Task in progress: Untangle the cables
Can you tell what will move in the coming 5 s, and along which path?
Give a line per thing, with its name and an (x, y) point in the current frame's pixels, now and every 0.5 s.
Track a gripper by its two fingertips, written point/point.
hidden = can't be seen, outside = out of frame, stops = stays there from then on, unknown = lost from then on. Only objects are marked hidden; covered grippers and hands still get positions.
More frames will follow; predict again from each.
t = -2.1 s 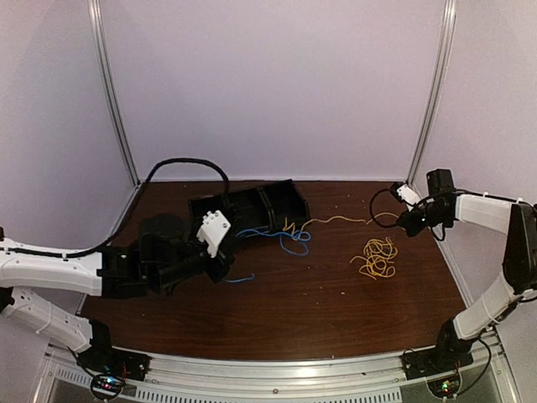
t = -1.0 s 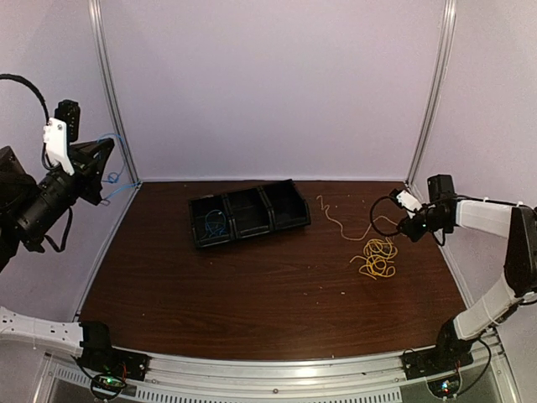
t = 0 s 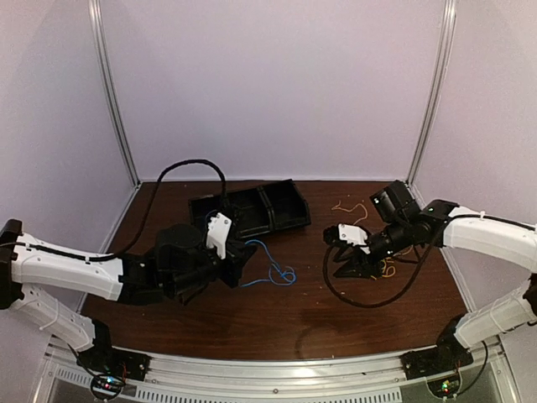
blue cable: (273, 269) (237, 294) (235, 295) (232, 301) (231, 301) (230, 299) (229, 299) (238, 296) (257, 284) (278, 294) (276, 299)
robot's left gripper: (255, 247)/(255, 247) (226, 293)/(226, 293) (214, 299)/(214, 299) (212, 307)/(212, 307) (211, 309)/(211, 309) (213, 309)/(213, 309) (215, 312)/(215, 312) (214, 300)/(219, 303) (245, 267)/(249, 272) (257, 261)/(261, 267) (275, 269)/(278, 273)
robot's right gripper: (335, 276)/(334, 262) (300, 296)/(297, 283) (262, 288)/(261, 275) (254, 301)/(252, 292) (251, 299)/(250, 290) (247, 299)/(247, 291) (242, 294)/(243, 291) (249, 285)/(249, 285) (261, 264)/(261, 263) (279, 271)/(279, 271) (282, 274)/(281, 274)

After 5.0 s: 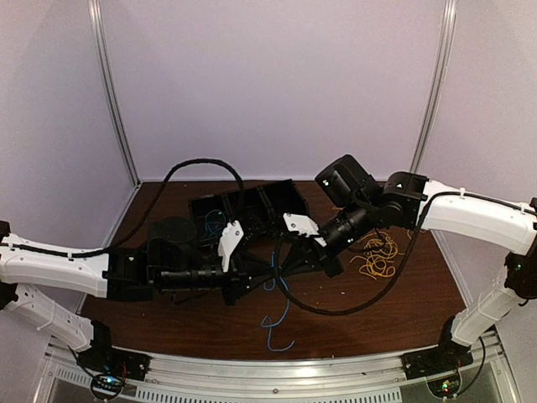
blue cable: (276, 299) (281, 301) (286, 302) (286, 301) (283, 298) (285, 301) (286, 309) stops
robot's left gripper: (275, 269)/(278, 273) (269, 265)/(272, 269) (271, 270)/(275, 279) (258, 258)/(262, 265) (256, 256)/(266, 270) (270, 264)/(277, 277) (274, 261)/(281, 273) (280, 264)/(287, 277) (286, 264)/(287, 266) (233, 195)/(245, 203) (259, 242)/(272, 262)
robot's right gripper: (282, 274)/(282, 274) (282, 274)/(282, 274) (283, 274)/(283, 274) (282, 274)/(282, 274) (283, 275)/(283, 275) (287, 280)/(286, 280) (289, 285)/(289, 285) (289, 286)/(288, 285) (290, 288)/(289, 287) (292, 291)/(292, 291) (292, 292)/(292, 292)

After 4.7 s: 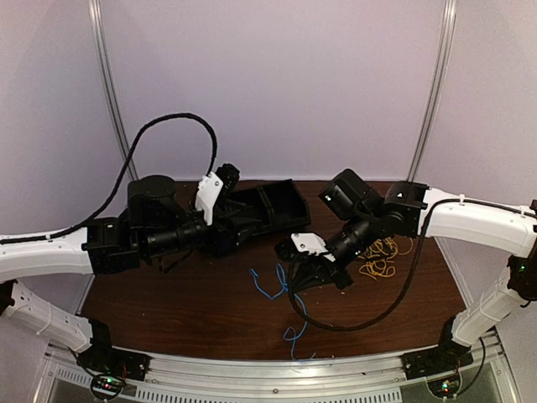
blue cable: (288, 306) (289, 307) (290, 312) (295, 316) (298, 318) (297, 320) (293, 320) (285, 311) (299, 327) (296, 316) (293, 313)
robot's left gripper: (246, 209)/(261, 224) (266, 252)/(277, 271) (281, 261)/(291, 280) (286, 265)/(293, 284) (288, 268)/(293, 286) (292, 273)/(294, 292) (303, 269)/(306, 286) (271, 240)/(288, 253) (204, 206)/(228, 215) (239, 245)/(252, 260) (280, 269)/(292, 290)
robot's right gripper: (292, 291)/(292, 291) (293, 293)/(293, 293) (294, 293)/(294, 293) (295, 295)/(295, 295) (299, 296)/(299, 296) (297, 302)/(297, 301) (298, 303)/(298, 303) (300, 299)/(300, 299) (308, 308)/(308, 307) (303, 289)/(303, 289) (301, 288)/(301, 287)

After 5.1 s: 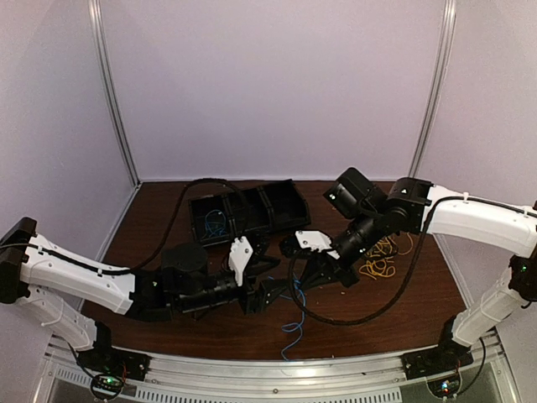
blue cable: (293, 313) (288, 304) (285, 296) (278, 287) (274, 289) (280, 298) (283, 296) (282, 277) (273, 281) (285, 297) (293, 302)
robot's left gripper: (280, 262)/(293, 281) (284, 263)/(296, 282) (289, 255)/(301, 269) (242, 240)/(263, 248) (176, 222)/(199, 224) (243, 248)/(258, 269) (286, 259)/(297, 283) (294, 249)/(305, 266) (218, 198)/(231, 201) (236, 205)/(251, 221) (298, 258)/(303, 286)
robot's right gripper: (301, 288)/(300, 288) (300, 287)/(300, 286) (303, 284)/(302, 284) (301, 283)/(301, 283) (305, 290)/(305, 290) (304, 292)/(304, 291) (302, 291)/(302, 291) (302, 293)/(302, 293) (311, 295)/(311, 295) stops

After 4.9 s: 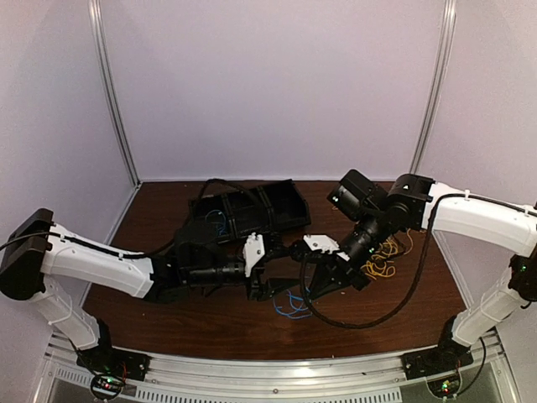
blue cable: (293, 304) (291, 289) (287, 266) (287, 271) (272, 261) (240, 236) (222, 218) (221, 215) (218, 219) (211, 223) (209, 223)
robot's left gripper: (295, 254)/(301, 282) (307, 254)/(315, 279) (275, 216)/(293, 227) (219, 184)/(236, 186) (198, 190)/(221, 191) (160, 209)/(182, 206) (141, 224)/(160, 219) (141, 232)/(159, 227) (145, 239)/(163, 235) (148, 242)/(166, 237) (156, 244)/(173, 241)
robot's right gripper: (310, 298)/(310, 298) (308, 298)/(308, 298) (308, 302)/(308, 301) (315, 302)/(315, 302) (300, 265)/(300, 265) (250, 218)/(250, 218) (219, 191)/(219, 190) (219, 203)/(219, 203) (209, 198)/(209, 196) (207, 217)/(211, 207) (222, 216)/(226, 203)

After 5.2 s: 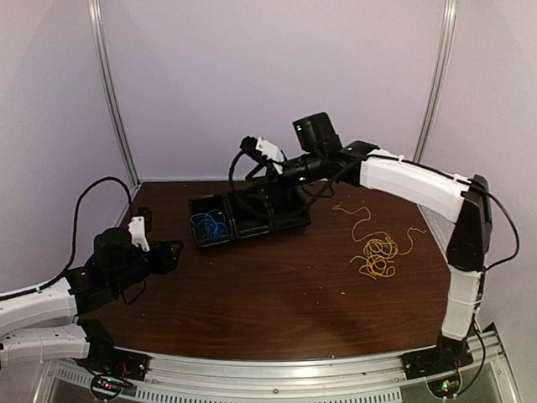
yellow cable: (375, 228) (375, 228) (375, 228) (373, 228) (370, 224) (342, 201) (291, 176) (284, 160) (283, 141) (303, 175) (327, 186)
robot's left gripper: (166, 243)/(182, 243) (220, 226)/(236, 234) (285, 260)/(300, 273) (293, 261)/(309, 274) (292, 260)/(308, 272) (284, 243)/(304, 257) (256, 228)/(279, 240) (204, 252)/(226, 259) (199, 252)/(223, 259) (234, 209)/(257, 208) (262, 205)/(282, 203)
robot's right gripper: (245, 195)/(249, 180) (360, 211)/(369, 203) (367, 221)/(378, 219) (360, 210)/(367, 212) (360, 211)/(360, 211) (334, 156)/(335, 156) (305, 111)/(305, 111) (280, 111)/(280, 111) (283, 90)/(283, 90) (308, 143)/(308, 143) (338, 142)/(338, 142)

